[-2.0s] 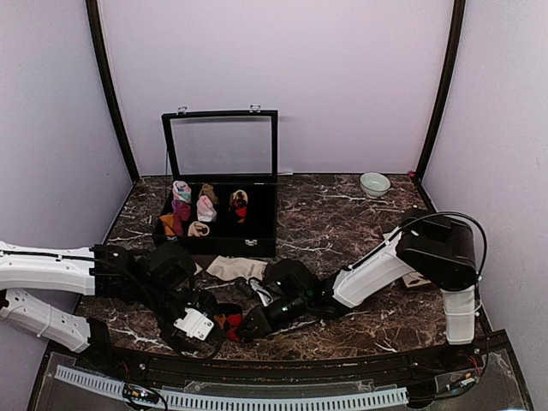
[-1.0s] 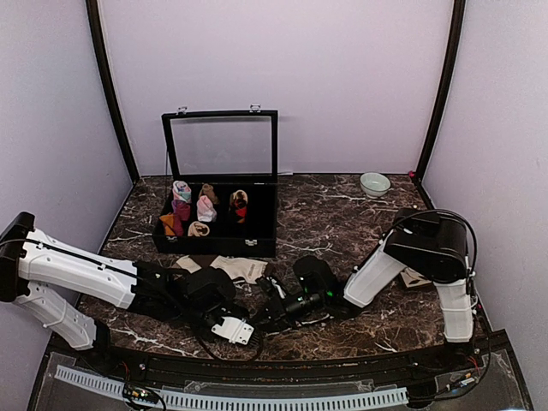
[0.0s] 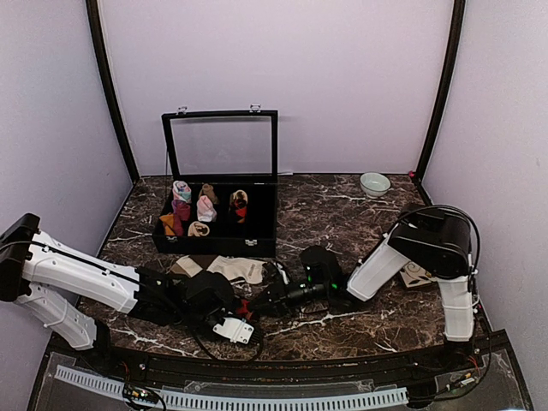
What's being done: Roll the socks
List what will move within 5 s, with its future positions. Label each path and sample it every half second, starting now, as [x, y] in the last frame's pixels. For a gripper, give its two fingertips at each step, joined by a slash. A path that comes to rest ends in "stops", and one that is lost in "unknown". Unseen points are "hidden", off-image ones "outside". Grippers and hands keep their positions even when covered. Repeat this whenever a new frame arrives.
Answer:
black, red and orange argyle sock: [241, 309] [238, 295] [233, 258] [229, 236] [228, 255] [221, 255] [217, 254] [219, 240] [227, 208] [224, 203] [221, 206]
robot's left gripper: [242, 304]/[233, 326] [241, 287]/[240, 290] [239, 257]/[238, 261] [243, 232]/[243, 236] [244, 234]/[242, 237] [237, 240]/[235, 241] [232, 241]/[230, 242] [232, 220]/[229, 227] [234, 209]/[230, 232] [231, 201]/[230, 224] [225, 215]/[226, 222]
robot's right gripper: [247, 308]/[248, 309] [243, 292]/[243, 293] [237, 267]/[247, 280] [272, 223]/[298, 224] [290, 217]/[314, 206] [233, 230]/[239, 200] [235, 232]/[236, 231] [232, 214]/[233, 213] [243, 197]/[244, 196] [231, 196]/[232, 196] [221, 205]/[223, 207]

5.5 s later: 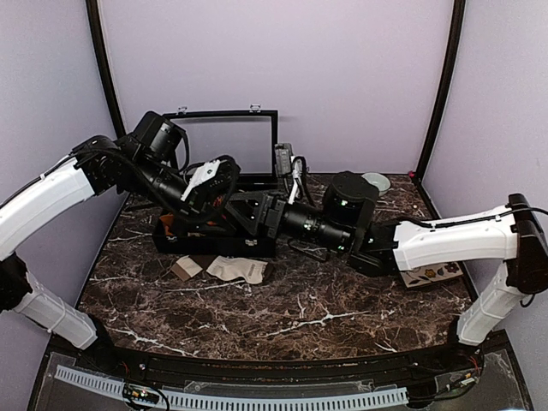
black, red and orange argyle sock: [219, 208] [217, 212] [215, 215] [214, 214] [213, 213] [210, 212] [208, 210] [206, 210] [206, 209] [218, 198] [231, 188]
robot's left gripper: [236, 224]/[234, 230] [232, 238]/[227, 242] [233, 231]/[228, 238] [236, 221]/[233, 236] [231, 225]/[230, 235] [227, 228]/[226, 231] [229, 228]/[228, 232] [229, 226]/[228, 230] [229, 225]/[228, 228] [230, 212]/[227, 247] [170, 194]/[185, 218]
robot's right gripper: [224, 199]/[236, 196] [227, 217]/[232, 198] [220, 205]/[220, 203] [234, 202]/[235, 202] [234, 206]/[235, 206] [221, 202]/[234, 203] [223, 205]/[234, 200] [219, 207]/[227, 203] [209, 208]/[215, 206] [220, 206]/[221, 206] [235, 172]/[237, 171]

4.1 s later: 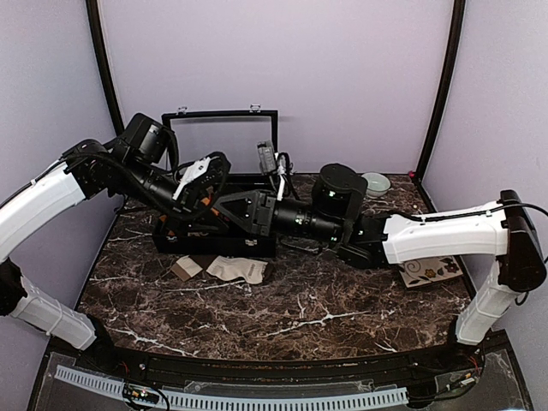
black, red and orange argyle sock: [207, 209] [221, 195] [230, 194] [235, 218] [239, 222] [242, 217] [241, 217] [229, 232] [240, 223] [242, 221] [234, 227]
robot's left gripper: [228, 225]/[227, 229] [225, 214]/[224, 252] [150, 190]/[168, 207] [128, 179]/[150, 192] [132, 191]/[153, 204] [135, 191]/[155, 204] stops
robot's right gripper: [214, 203]/[215, 203] [226, 206]/[228, 206] [229, 177]/[232, 176] [232, 224]/[234, 223] [234, 213]/[236, 212] [237, 212]/[238, 210] [235, 209]/[236, 206] [218, 228]/[219, 225] [239, 207]/[240, 205] [235, 215]/[236, 212] [224, 225]/[225, 223]

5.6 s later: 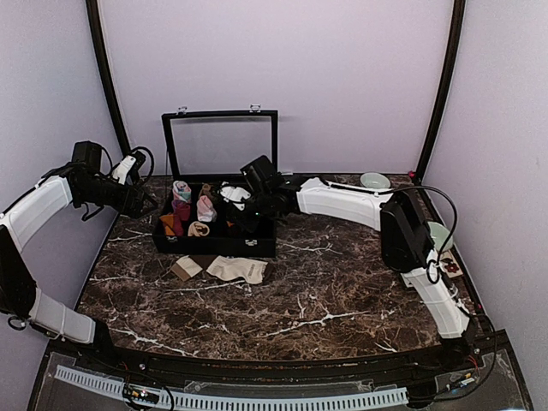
robot's left gripper: [137, 194]/[157, 205] [137, 194]/[157, 205] [137, 192]/[157, 203] [137, 192]/[157, 203] [136, 192]/[157, 203] [136, 192]/[156, 203] [134, 190]/[155, 203] [129, 193]/[151, 206] [138, 217]/[161, 229] [157, 243]/[168, 266] [163, 253]/[173, 275]
robot's right gripper: [232, 219]/[233, 217] [230, 223]/[231, 221] [231, 228]/[232, 226] [230, 230]/[237, 216] [227, 217]/[237, 201] [230, 212]/[233, 207] [232, 220]/[240, 210] [273, 178]/[306, 163] [364, 203]/[399, 201] [307, 218]/[337, 216] [256, 259]/[277, 255]

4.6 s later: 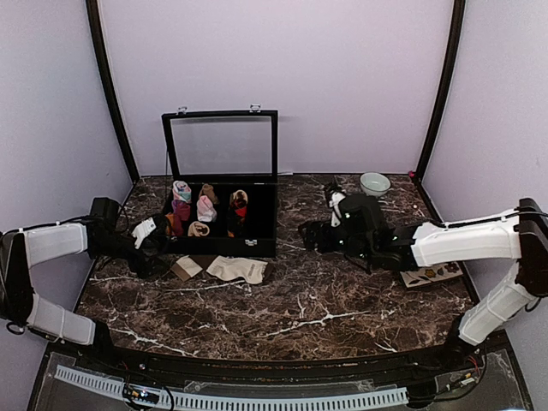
beige and brown sock: [222, 269] [222, 269] [223, 269] [229, 268] [239, 274] [230, 286] [242, 291] [261, 289] [271, 289] [275, 289] [277, 288]
robot's left gripper: [159, 244]/[169, 267] [163, 253]/[173, 275] [172, 259]/[178, 273] [188, 259]/[188, 259] [202, 291]/[201, 292] [177, 320]/[176, 321] [193, 331]/[192, 332] [240, 322]/[238, 324] [243, 328]/[234, 338] [227, 316]/[220, 327] [234, 325]/[226, 335]
robot's right gripper: [300, 226]/[329, 223] [257, 260]/[277, 256] [261, 277]/[270, 275] [286, 275]/[289, 275] [302, 264]/[310, 264] [246, 269]/[255, 267] [247, 278]/[253, 277] [315, 256]/[320, 256] [295, 259]/[305, 256] [276, 251]/[292, 246] [283, 257]/[294, 254]

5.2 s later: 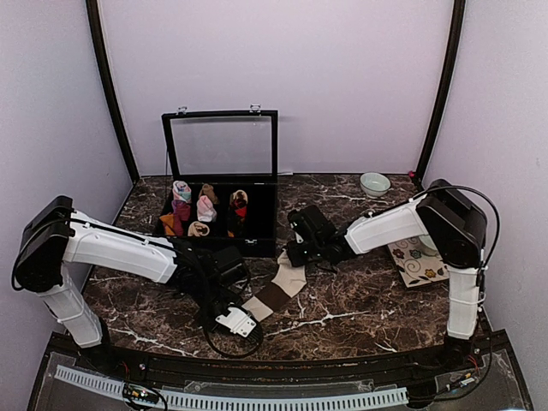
beige and brown sock: [278, 287] [294, 272] [295, 272] [297, 274] [300, 279] stops
robot's left gripper: [237, 326]/[232, 332] [257, 324]/[254, 328] [230, 257]/[229, 264] [215, 254]/[215, 261] [229, 265]/[227, 274] [255, 319]/[250, 326] [276, 310]/[268, 323] [279, 316]/[274, 324] [281, 318]/[281, 318] stops
robot's right gripper: [290, 253]/[300, 250] [305, 240]/[321, 235] [277, 252]/[294, 245] [263, 300]/[274, 295] [275, 313]/[290, 306] [294, 317]/[307, 306] [296, 324]/[308, 309] [298, 333]/[309, 318] [297, 348]/[305, 333] [291, 346]/[296, 331] [285, 338]/[290, 325]

